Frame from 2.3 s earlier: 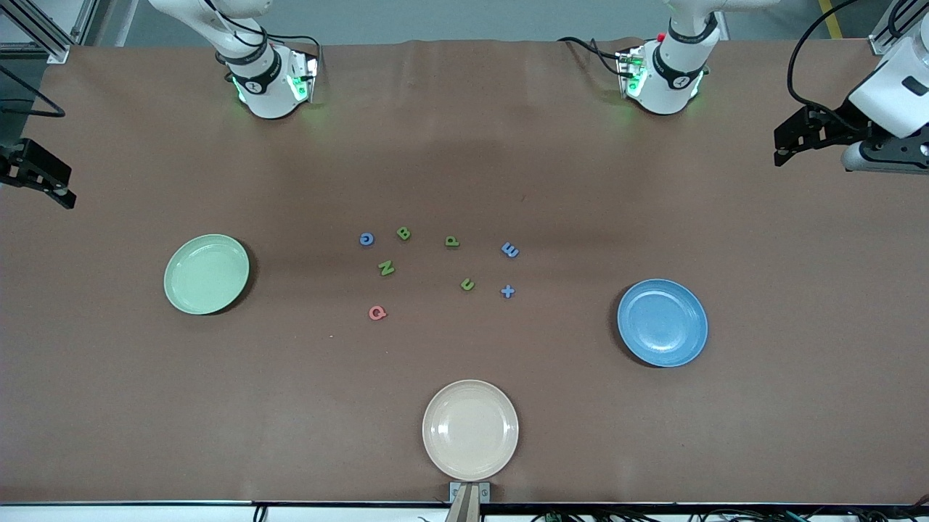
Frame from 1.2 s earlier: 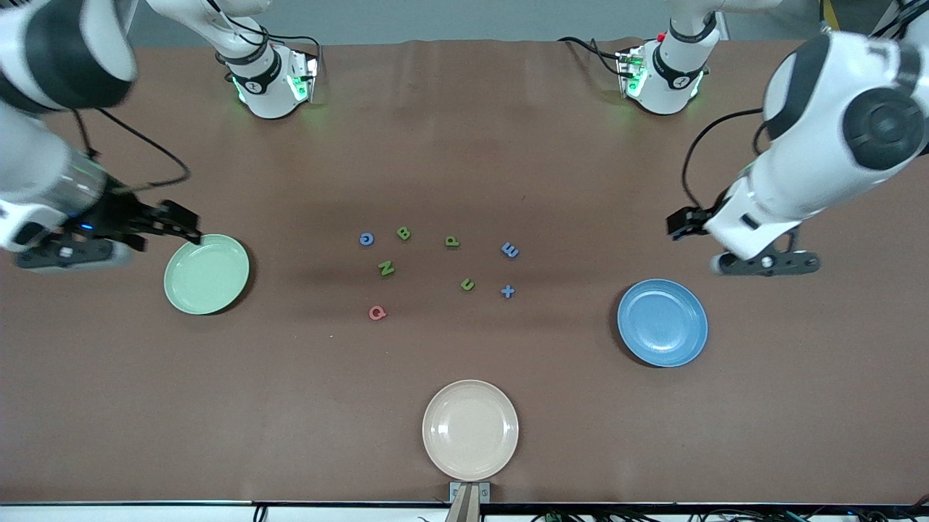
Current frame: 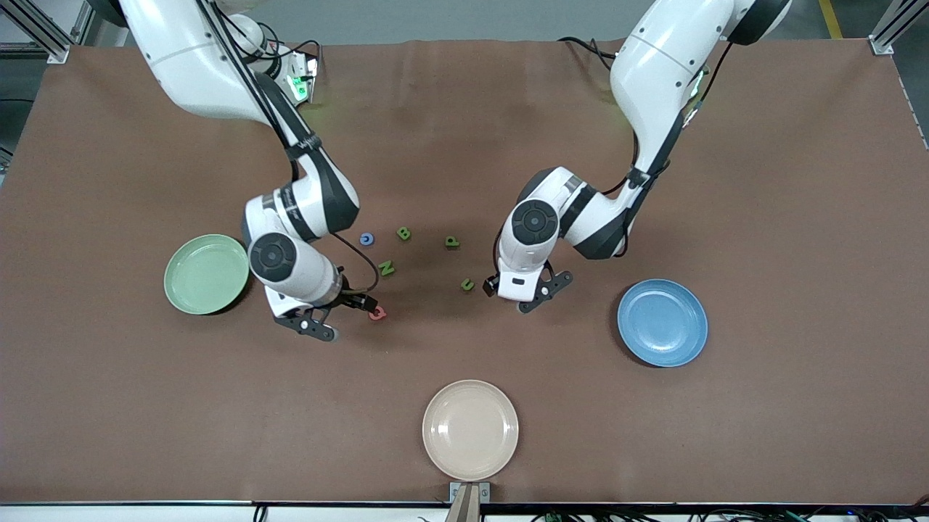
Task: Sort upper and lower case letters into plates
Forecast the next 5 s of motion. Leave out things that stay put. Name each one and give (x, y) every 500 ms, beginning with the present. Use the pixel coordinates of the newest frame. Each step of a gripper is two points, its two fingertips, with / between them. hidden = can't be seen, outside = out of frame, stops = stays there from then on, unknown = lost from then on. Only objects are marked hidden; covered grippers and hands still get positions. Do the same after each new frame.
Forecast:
pink letter Q: (377, 313) (377, 313) (377, 313) (377, 313) (377, 313) (377, 313) (376, 314) (346, 304) (295, 284) (267, 273) (238, 263)
robot's left gripper: (496, 290)/(526, 269) (498, 296)/(519, 277) (503, 295)/(513, 286) (530, 315)/(537, 308) (633, 323)/(643, 316) (659, 322)/(672, 314) (616, 319)/(651, 297) (522, 275)/(553, 252) (488, 249)/(514, 228) (492, 251)/(514, 232) (498, 255)/(515, 239)
robot's right gripper: (332, 294)/(368, 307) (358, 302)/(392, 315) (368, 302)/(396, 312) (365, 304)/(392, 314) (366, 305)/(391, 314) (372, 308)/(390, 314) (373, 309)/(389, 315) (349, 302)/(366, 309) (258, 258)/(277, 261) (201, 247)/(218, 248) (199, 252)/(215, 253)

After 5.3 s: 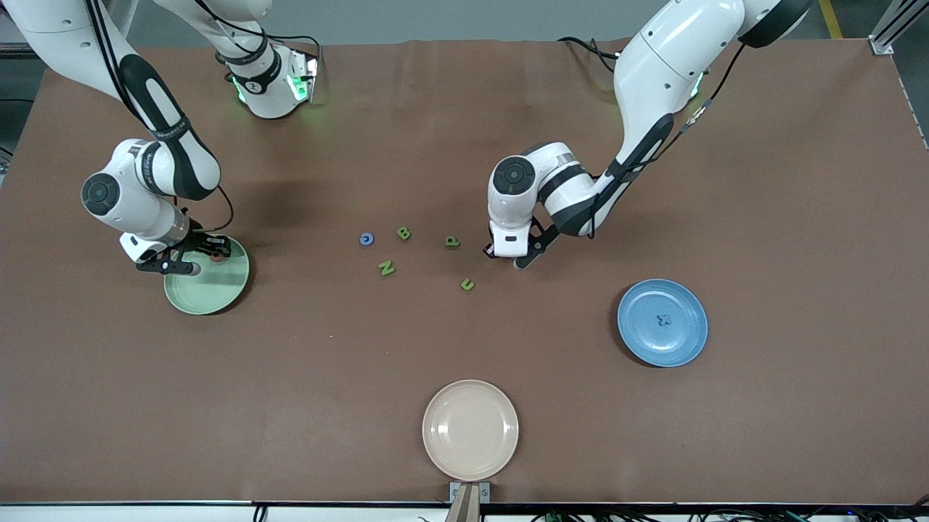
green letter N: (386, 268) (386, 268) (386, 268) (386, 268) (386, 268) hidden (386, 268) (386, 268) (384, 269) (359, 271) (269, 276)
robot's left gripper: (503, 252)/(510, 245) (538, 289)/(546, 282) (612, 315)/(622, 309) (655, 320)/(665, 314) (632, 328)/(666, 310) (547, 304)/(580, 286) (480, 282)/(509, 261) (461, 288)/(485, 264) (454, 292)/(475, 269) (460, 295)/(477, 276) (465, 293)/(472, 285)
robot's right gripper: (212, 252)/(227, 253) (196, 242)/(229, 242) (234, 237)/(273, 246) (308, 253)/(344, 267) (347, 265)/(385, 263) (364, 269)/(399, 259) (367, 273)/(397, 265) (372, 273)/(394, 267) (376, 272)/(389, 269) (356, 271)/(370, 268) (278, 265)/(293, 261)

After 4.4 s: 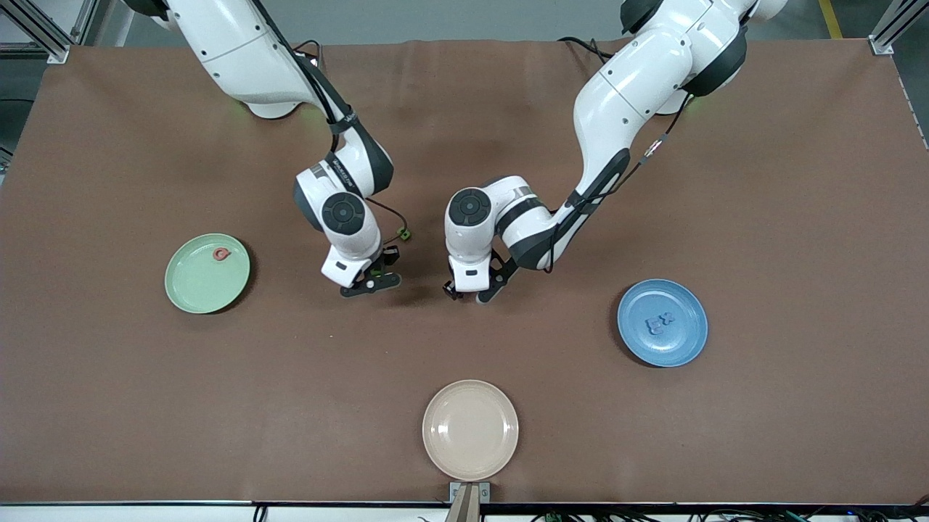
green letter N: (379, 270) (289, 276) (209, 277) (208, 276) (212, 276) (221, 276) stops
robot's left gripper: (459, 294)/(476, 275) (463, 292)/(471, 284) (498, 318)/(506, 309) (603, 331)/(614, 324) (652, 326)/(664, 319) (624, 326)/(658, 307) (539, 288)/(571, 265) (481, 262)/(505, 235) (463, 256)/(477, 225) (453, 254)/(461, 225) (450, 254)/(457, 229)
robot's right gripper: (367, 271)/(381, 268) (294, 268)/(309, 264) (218, 268)/(232, 264) (203, 273)/(217, 269) (216, 278)/(229, 274) (205, 274)/(238, 264) (243, 252)/(283, 246) (323, 232)/(361, 232) (350, 237)/(386, 239) (351, 238)/(383, 240) (357, 239)/(378, 241)

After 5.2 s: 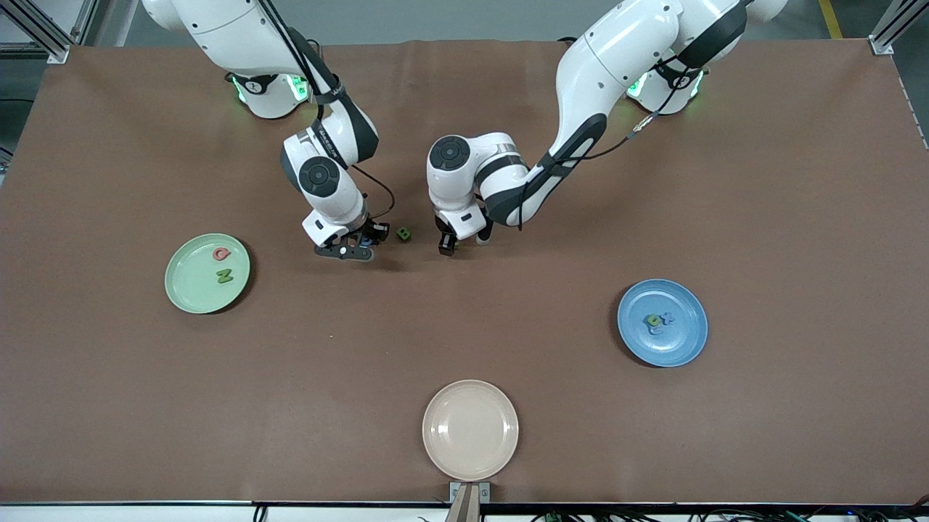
blue letter G: (367, 239) hidden hidden hidden hidden hidden (193, 265) stops
robot's left gripper: (449, 251)/(455, 228) (450, 245)/(452, 236) (467, 276)/(471, 266) (521, 309)/(528, 299) (600, 327)/(608, 318) (651, 331)/(659, 322) (645, 345)/(671, 318) (669, 355)/(711, 334) (718, 323)/(773, 308) (758, 272)/(820, 267) (786, 220)/(847, 218)
robot's right gripper: (360, 239)/(377, 241) (362, 238)/(374, 240) (289, 240)/(304, 241) (194, 250)/(208, 249) (164, 259)/(178, 257) (183, 266)/(196, 264) (182, 266)/(204, 263) (206, 254)/(244, 251) (291, 230)/(327, 240) (351, 215)/(379, 235) (384, 215)/(409, 237)

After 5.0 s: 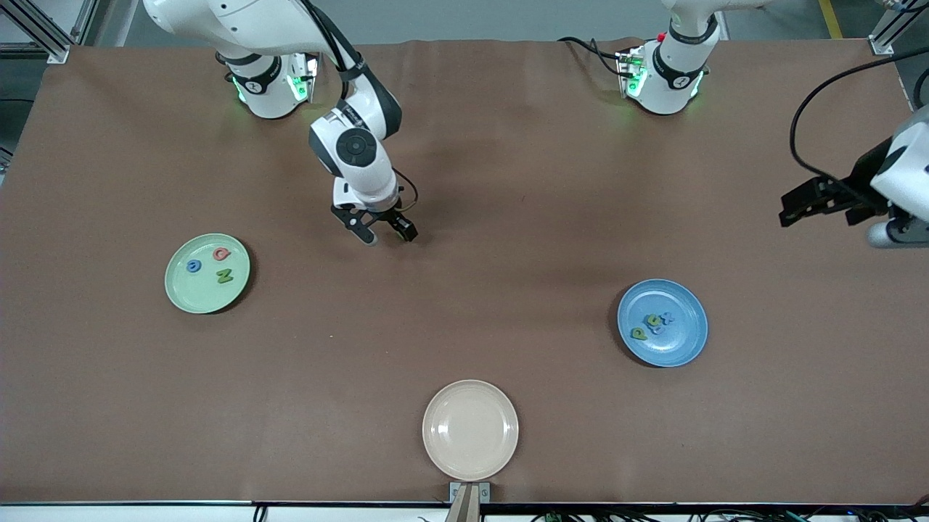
green letter B: hidden hidden (404, 233) (404, 233) (404, 233) hidden hidden hidden (177, 287) (184, 287) (205, 286)
robot's left gripper: (783, 223)/(845, 221) (772, 175)/(835, 174) (758, 156)/(819, 156) (748, 155)/(810, 156) (749, 155)/(811, 156) (747, 162)/(809, 163) stops
robot's right gripper: (382, 215)/(407, 237) (389, 221)/(413, 242) (397, 226)/(413, 240) (402, 229)/(412, 237) (400, 228)/(409, 236) (334, 236)/(346, 244) (220, 262)/(234, 266) (185, 277)/(199, 279) (197, 283)/(210, 285) (196, 281)/(213, 285) (168, 255)/(207, 260)

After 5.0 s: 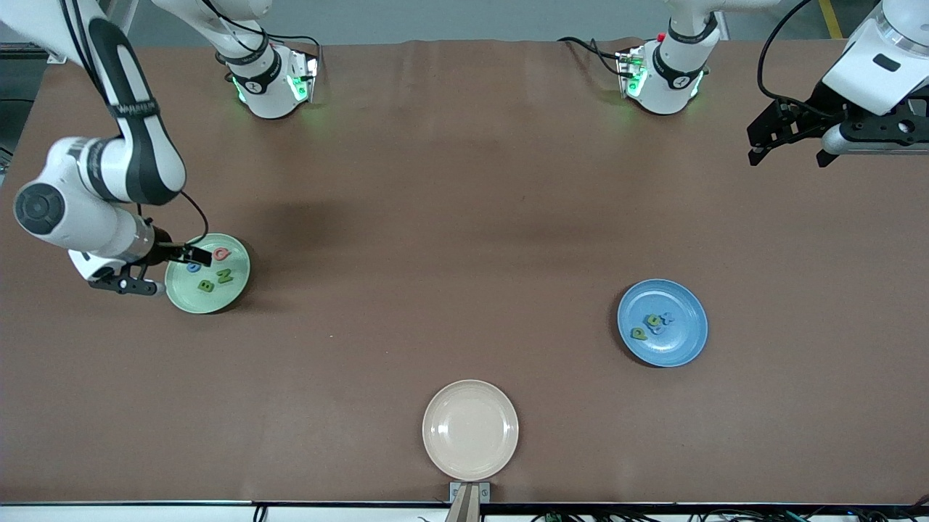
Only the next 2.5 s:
robot's right gripper: (169, 258)/(208, 262) (138, 211)/(186, 213) (74, 190)/(133, 192) (29, 189)/(93, 192) (32, 197)/(94, 201) (34, 199)/(96, 203)

